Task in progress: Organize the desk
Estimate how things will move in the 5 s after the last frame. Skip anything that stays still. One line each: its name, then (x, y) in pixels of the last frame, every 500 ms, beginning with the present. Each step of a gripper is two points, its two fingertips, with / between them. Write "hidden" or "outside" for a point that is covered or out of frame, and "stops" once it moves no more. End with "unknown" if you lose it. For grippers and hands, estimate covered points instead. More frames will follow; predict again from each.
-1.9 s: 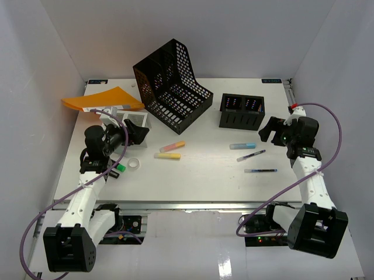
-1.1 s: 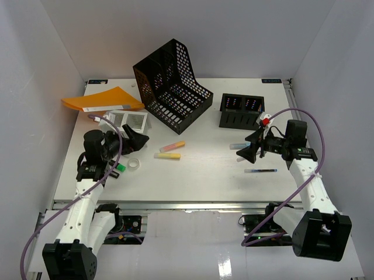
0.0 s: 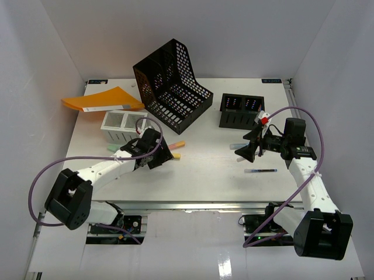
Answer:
yellow highlighter: (167, 156) (167, 156) (167, 156) (167, 156) (167, 155) (166, 159) (167, 161) hidden hidden hidden (107, 106)
robot's left gripper: (161, 163)/(173, 157) (165, 154)/(171, 147) (165, 154)/(171, 148) (164, 156)/(171, 149) (164, 159)/(171, 152) (164, 159)/(169, 155) (165, 163)/(168, 162) (160, 155)/(164, 155) (145, 135)/(148, 135) (110, 116)/(113, 116) (104, 109)/(107, 109)

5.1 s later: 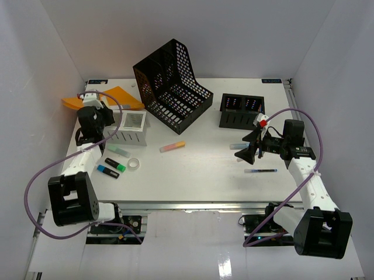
yellow highlighter: (107, 106) (112, 116) hidden hidden (113, 121) stops
orange-pink highlighter: (172, 146) (172, 146) (172, 146) (172, 146) (173, 147) (174, 148) (176, 152) (178, 146) (174, 145) (170, 145) (159, 141)
robot's left gripper: (108, 111)/(111, 110) (109, 115)/(117, 114) (106, 112)/(121, 109) (121, 132)/(133, 128) (128, 146)/(137, 139) (133, 153)/(138, 143) (141, 158)/(145, 147) (156, 150)/(162, 140) (160, 142)/(164, 134) (162, 138)/(163, 136) (154, 134)/(156, 132)
robot's right gripper: (234, 153)/(242, 139) (234, 153)/(241, 139) (227, 164)/(230, 147) (186, 158)/(180, 141) (176, 154)/(170, 140) (175, 152)/(173, 146) (179, 159)/(178, 156) (178, 150)/(178, 146) (173, 148)/(174, 145) (169, 147)/(169, 144) (172, 154)/(172, 142)

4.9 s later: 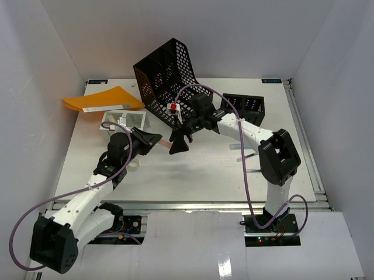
orange-pink highlighter: (167, 145) (127, 126) (114, 119) (110, 118) hidden (113, 120) stops
light blue highlighter: (243, 146) (243, 146) (243, 146) (243, 146) (243, 146) (243, 146) (243, 146) (243, 146) (232, 139) (206, 141) (200, 136)
robot's left gripper: (159, 137)/(161, 135) (117, 116)/(120, 115) (98, 109)/(101, 107) (104, 108)/(106, 107) (110, 120)/(126, 115) (125, 130)/(140, 130) (129, 130)/(143, 132) (139, 135)/(149, 137) (172, 141)/(180, 140) (186, 128)/(194, 123) (189, 130)/(196, 127)
robot's right gripper: (169, 153)/(169, 141) (193, 159)/(190, 144) (199, 161)/(196, 146) (204, 161)/(201, 146) (229, 153)/(231, 135) (241, 154)/(239, 138) (241, 150)/(241, 139) (240, 148)/(240, 143) (227, 142)/(227, 137) (202, 141)/(202, 137) (195, 136)/(195, 132)

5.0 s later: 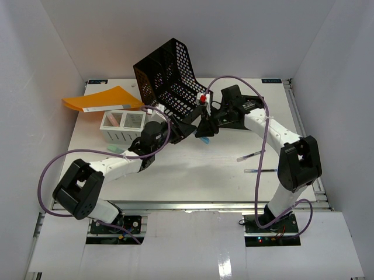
light blue highlighter: (200, 136) (195, 136) (156, 126) (126, 118) (114, 115) (115, 117) hidden (119, 120) stops
robot's left gripper: (189, 130)/(196, 127) (191, 129)/(193, 128) (163, 123)/(165, 122) (115, 107)/(119, 106) (105, 104)/(108, 103) (107, 108)/(113, 107) (102, 117)/(119, 110) (115, 151)/(121, 142) (118, 164)/(122, 153) (117, 157)/(121, 147) (116, 158)/(121, 148)
robot's right gripper: (195, 136)/(195, 132) (191, 138)/(192, 132) (201, 147)/(202, 131) (209, 156)/(208, 139) (209, 158)/(208, 141) (210, 158)/(208, 141) (210, 157)/(209, 140) stops

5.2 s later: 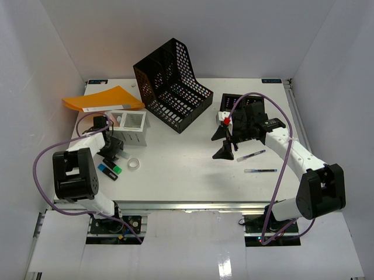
pale green highlighter: (119, 152) (117, 156) (134, 149) (152, 140) (166, 135) (172, 135) (178, 134) (178, 130) (168, 116) (138, 106) (116, 113)
robot's left gripper: (117, 158)/(121, 150) (117, 161)/(120, 156) (114, 156)/(117, 152) (123, 135)/(126, 133) (173, 140)/(175, 141) (180, 139)/(183, 140) (182, 138)/(184, 139) (182, 137)/(185, 138) (167, 130)/(180, 134) (120, 129)/(138, 127) (103, 145)/(121, 138)
robot's right gripper: (212, 157)/(211, 140) (212, 157)/(211, 140) (212, 158)/(211, 141) (213, 161)/(210, 143) (200, 141)/(198, 129) (182, 128)/(191, 119) (180, 123)/(187, 120) (175, 125)/(179, 123) (166, 117)/(169, 115) (129, 96)/(131, 93) (103, 108)/(105, 104)

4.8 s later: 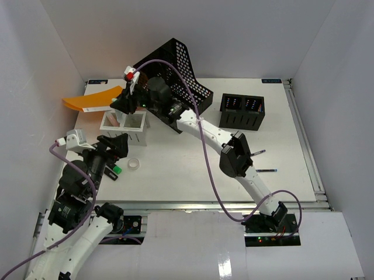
pale green highlighter: (117, 111) (115, 115) (116, 118) (117, 121) stops
robot's left gripper: (108, 138)/(126, 133) (102, 147)/(119, 139) (104, 148)/(121, 141) (112, 152)/(127, 144) (122, 156)/(136, 146) (126, 156)/(142, 146) (106, 152)/(116, 141) (106, 164)/(112, 154) (109, 170)/(114, 162) (106, 165)/(111, 158) (106, 161)/(112, 155)
robot's right gripper: (111, 104)/(113, 101) (105, 109)/(108, 105) (109, 115)/(112, 111) (110, 129)/(119, 113) (116, 119)/(121, 101) (170, 135)/(168, 119) (195, 161)/(191, 146) (198, 159)/(194, 144) (206, 151)/(205, 137) stops

